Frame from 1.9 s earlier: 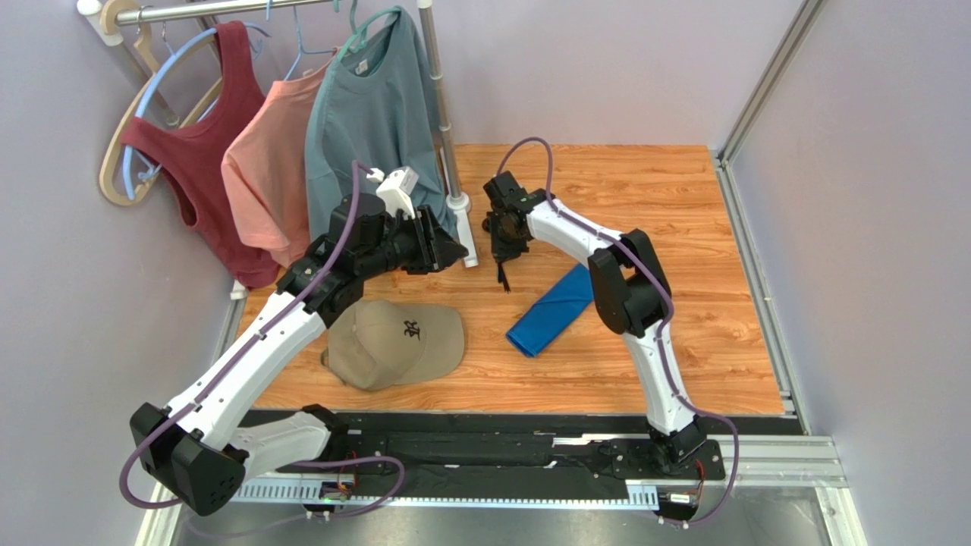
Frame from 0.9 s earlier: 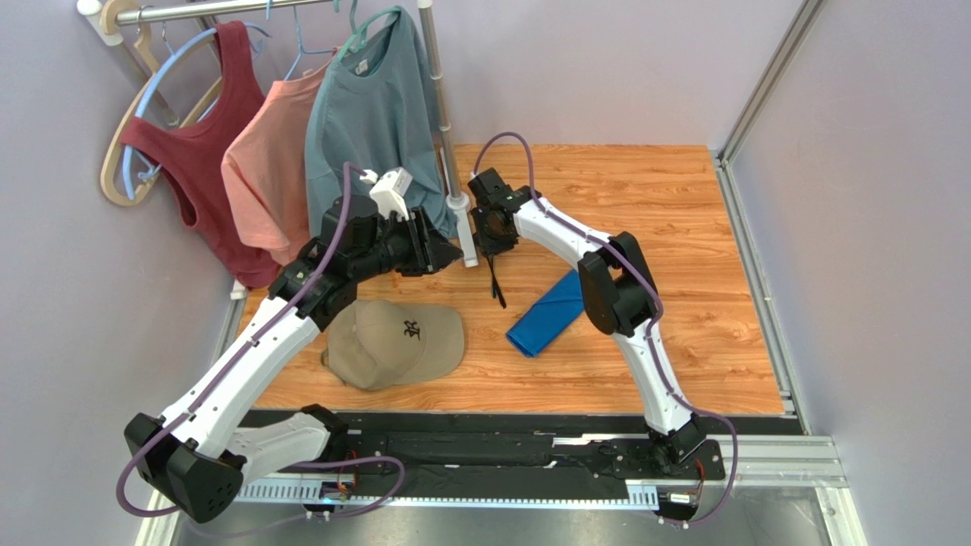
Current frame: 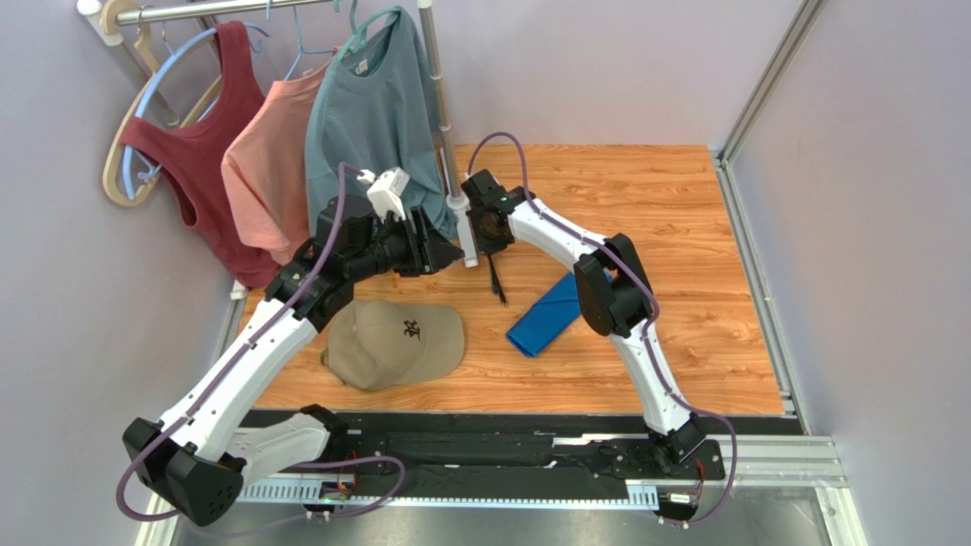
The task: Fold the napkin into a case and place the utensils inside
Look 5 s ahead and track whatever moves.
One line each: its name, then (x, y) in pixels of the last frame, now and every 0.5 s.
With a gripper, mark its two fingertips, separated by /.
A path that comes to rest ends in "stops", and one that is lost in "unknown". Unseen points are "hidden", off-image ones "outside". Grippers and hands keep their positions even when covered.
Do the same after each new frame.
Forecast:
black spoon: (492, 262) (508, 252) (498, 262) (496, 267) (496, 267) (499, 266) (510, 261) (517, 248) (523, 232) (520, 252) (517, 259)
iridescent fork: (492, 255) (505, 240) (498, 253) (498, 253) (498, 252) (500, 252) stops
robot's left gripper: (447, 253)/(462, 252) (446, 260)/(466, 258) (446, 262)/(464, 260) (448, 268)/(465, 265) (449, 268)/(466, 265) (452, 268)/(469, 265) (459, 275)/(476, 270) (457, 269)/(467, 251) (450, 265)/(453, 243) (468, 270)/(476, 246) (464, 288)/(474, 266)
robot's right gripper: (492, 251)/(492, 251) (505, 236)/(505, 236) (501, 250)/(501, 250) (496, 250)/(503, 251) (498, 250)/(503, 251) (503, 252)/(504, 252) (513, 247)/(514, 247) (514, 245)/(514, 245) (522, 224)/(522, 223) (502, 254)/(502, 254) (496, 265)/(496, 264)

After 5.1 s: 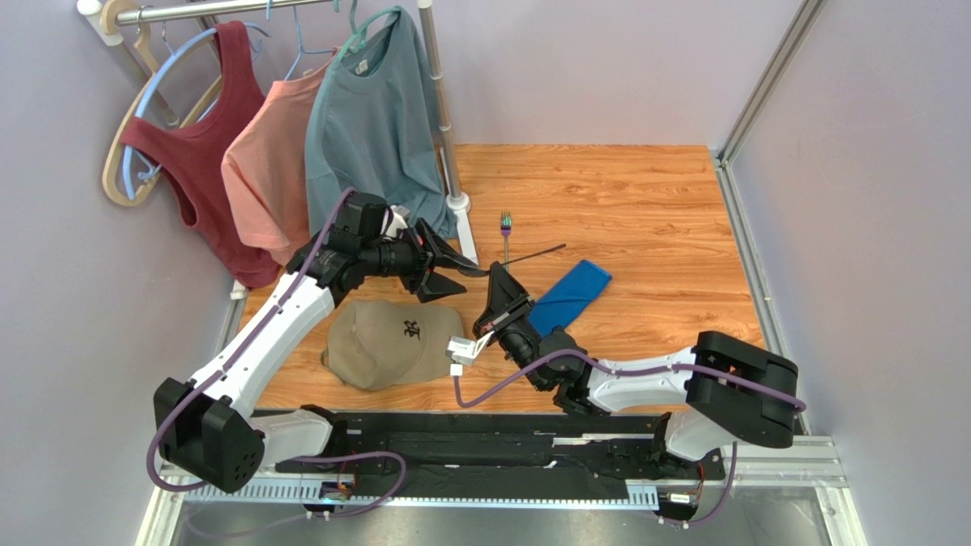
black spoon: (516, 259) (516, 259) (509, 267) (520, 317) (516, 326) (521, 326) (525, 325) (530, 322) (543, 311) (560, 298) (559, 294)
robot's left gripper: (465, 288)/(475, 267) (474, 284)/(474, 284) (466, 284)/(466, 284) (482, 330)/(482, 330) (487, 342)/(487, 342) (493, 345)/(493, 345) (496, 343)/(496, 343) (501, 342)/(501, 342) (516, 330)/(516, 330) (531, 318)/(531, 318) (533, 309)/(533, 309)
robot's right gripper: (494, 266)/(494, 266) (491, 280)/(497, 262) (581, 260)/(631, 251) (610, 252)/(634, 256) (594, 265)/(594, 265) (592, 278)/(592, 278) stops

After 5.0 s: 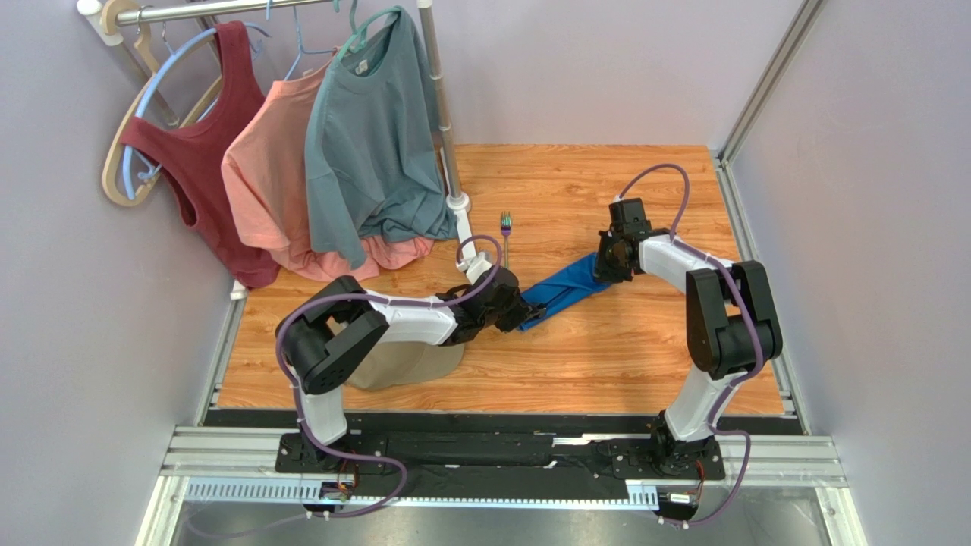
iridescent fork: (507, 253) (507, 253) (507, 253) (507, 253) (507, 253) (507, 251) (508, 241) (513, 217) (511, 277) (508, 311) (505, 292)
robot's left gripper: (534, 309)/(534, 309) (530, 300)/(530, 300) (512, 300)/(533, 295) (482, 273)/(512, 277) (443, 248)/(473, 250) (426, 270)/(455, 274) (417, 276)/(449, 280) (408, 283)/(437, 275) (433, 289)/(451, 284) (448, 301)/(459, 296) (460, 295)/(460, 295)
robot's right gripper: (597, 280)/(597, 280) (597, 279)/(597, 279) (594, 278)/(594, 278) (596, 274)/(600, 275) (516, 217)/(541, 216) (505, 248)/(520, 245) (509, 240)/(509, 240) (506, 190)/(506, 189) (498, 274)/(498, 274) (494, 312)/(494, 312) (494, 306)/(498, 293)

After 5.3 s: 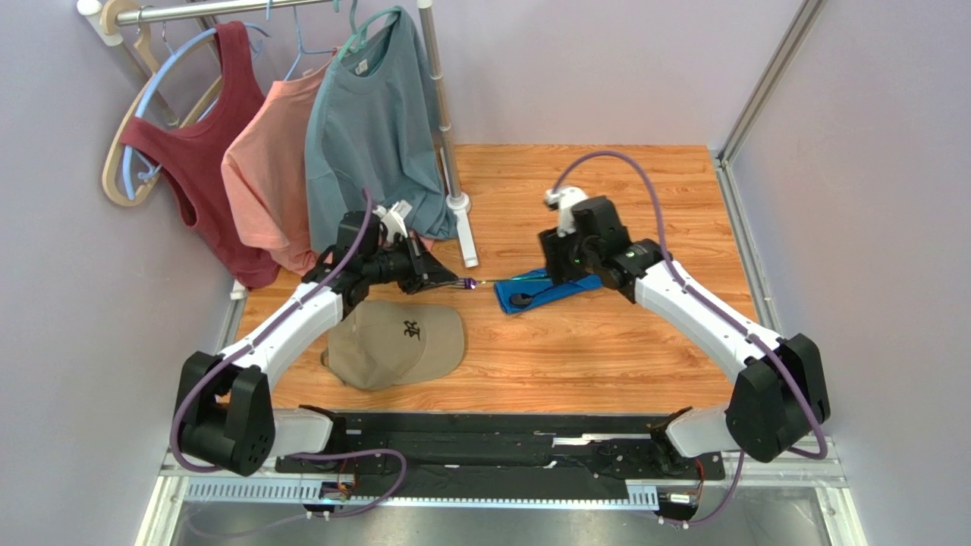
blue folded napkin: (555, 282) (555, 282) (555, 282) (555, 282) (555, 282) (554, 281) (552, 280) (552, 270) (553, 264) (557, 255) (558, 252)
black spoon: (549, 288) (549, 288) (549, 288) (549, 288) (549, 288) (548, 288) (548, 286) (546, 274) (546, 266) (547, 256) (548, 252)
iridescent fork: (504, 281) (507, 266) (507, 271) (511, 279) (516, 280) (528, 280) (543, 278) (552, 275) (553, 270) (553, 263) (552, 262)
robot's left gripper: (457, 279)/(457, 279) (467, 266)/(467, 266) (468, 270)/(468, 270) (469, 277)/(469, 277) (473, 277)/(473, 277) (489, 282)/(489, 282) (504, 281)/(504, 281) (513, 279)/(513, 279) (513, 274)/(513, 274) (517, 256)/(517, 256) (515, 261)/(515, 261)
robot's right gripper: (546, 271)/(568, 261) (595, 275)/(595, 275) (597, 272)/(597, 272) (598, 275)/(598, 275) (594, 277)/(594, 277) (592, 275)/(592, 275) (592, 274)/(592, 274) (591, 273)/(591, 273) (591, 272)/(591, 272) (590, 268)/(590, 268) (588, 263)/(588, 263)

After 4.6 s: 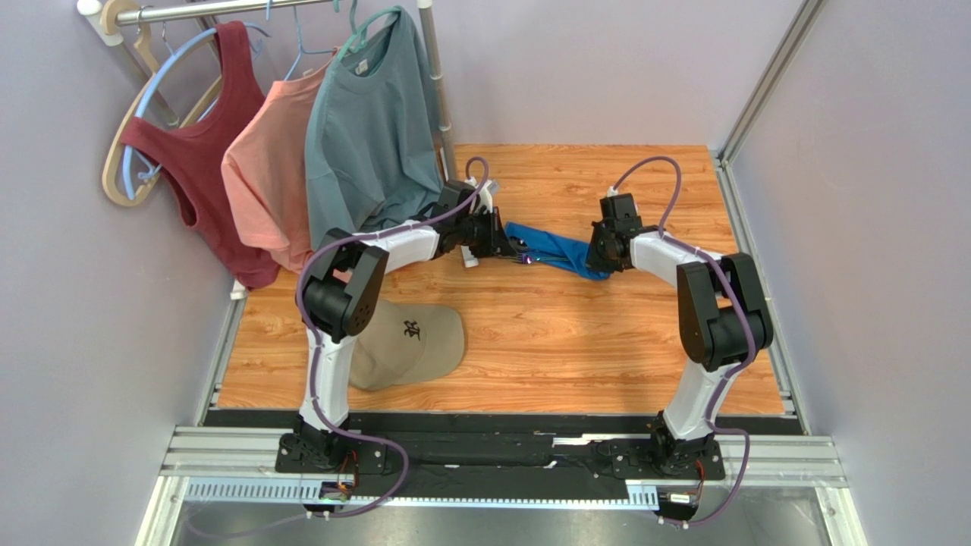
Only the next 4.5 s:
blue folded napkin: (558, 252) (558, 252) (558, 252) (557, 258) (557, 269) (560, 275) (559, 277) (550, 278) stops
black spoon: (548, 252) (548, 252) (548, 252) (547, 259) (547, 271) (551, 279) (549, 281) (541, 281) stops
iridescent fork: (554, 261) (552, 262) (552, 263) (552, 265) (553, 268) (557, 271) (557, 273) (546, 276) stops
robot's left gripper: (516, 256)/(516, 256) (515, 260)/(515, 260) (514, 262)/(514, 262) (515, 261)/(515, 261) (516, 267)/(516, 267) (517, 268)/(517, 268) (512, 272)/(522, 271) (489, 263)/(520, 264) (482, 234)/(515, 239) (494, 330)/(519, 341)
robot's right gripper: (590, 268)/(590, 268) (583, 248)/(584, 248) (544, 229)/(545, 229) (529, 232)/(529, 232) (528, 256)/(528, 256) (527, 259)/(527, 259) (522, 262)/(522, 262) (522, 253)/(522, 253) (534, 231)/(537, 231) (569, 295)/(605, 299)

